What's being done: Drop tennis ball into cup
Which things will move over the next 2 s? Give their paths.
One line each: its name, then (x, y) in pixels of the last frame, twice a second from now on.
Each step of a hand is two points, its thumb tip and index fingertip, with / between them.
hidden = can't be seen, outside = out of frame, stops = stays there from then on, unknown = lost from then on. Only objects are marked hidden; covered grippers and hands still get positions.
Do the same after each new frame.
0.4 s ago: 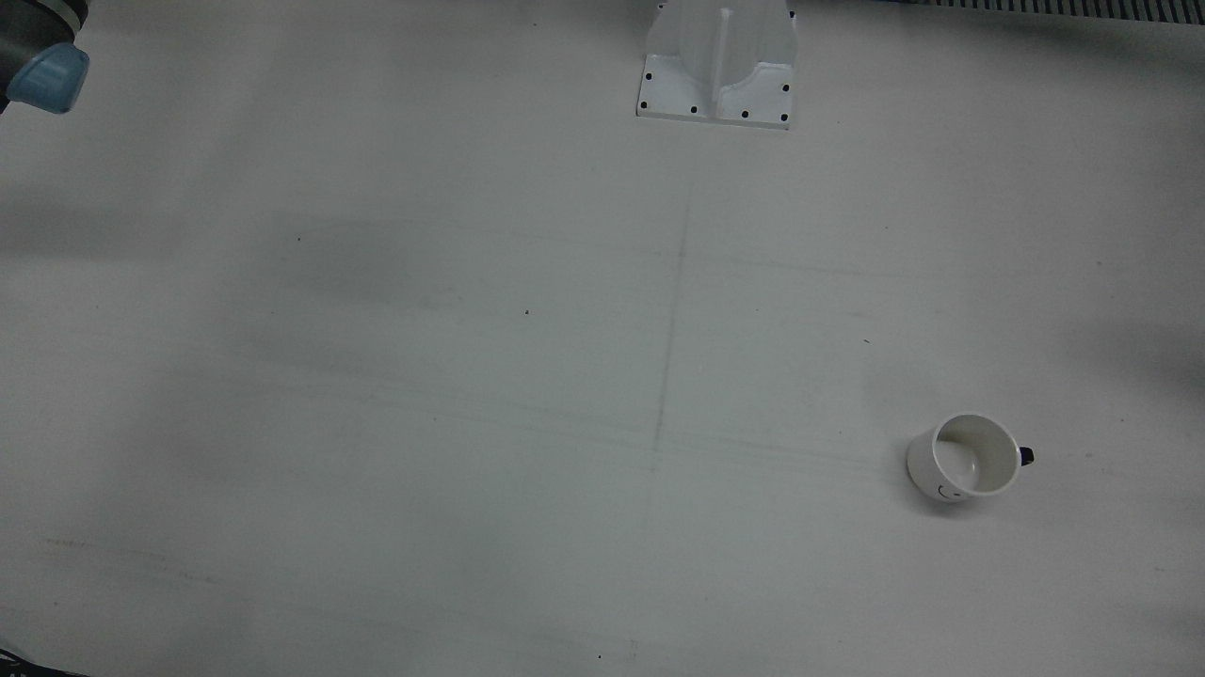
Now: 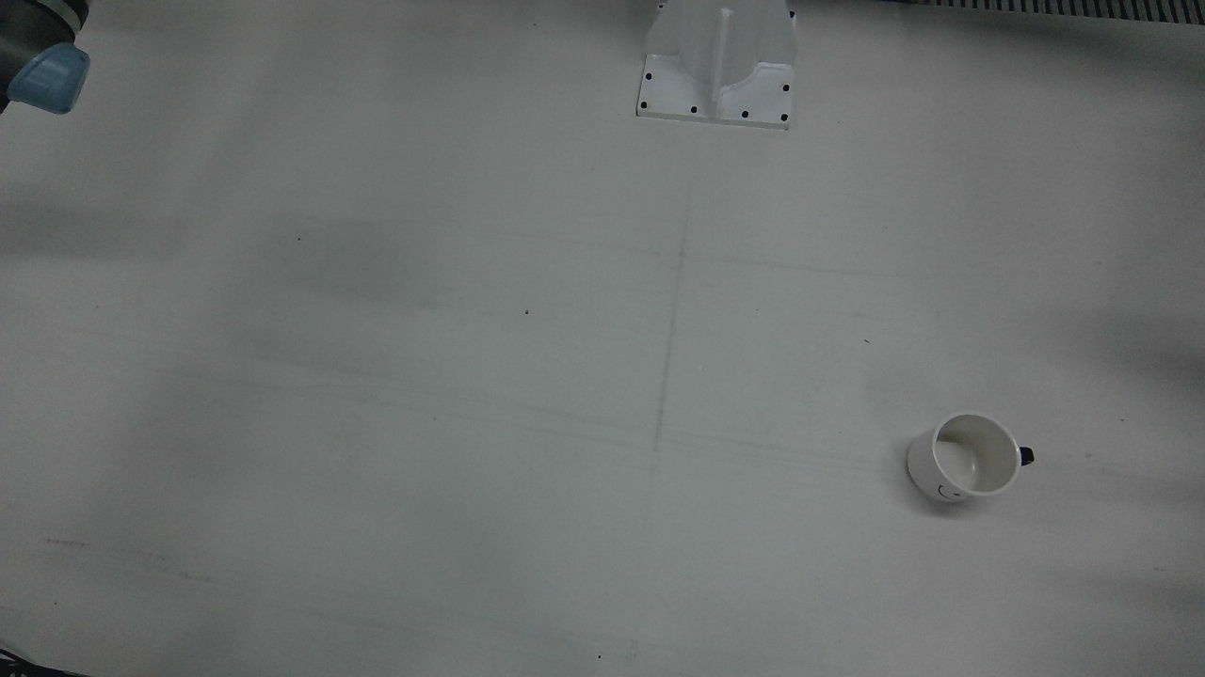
white and black robot hand: outside outside outside (1002, 402)/(953, 498) (1051, 425)/(1007, 525)

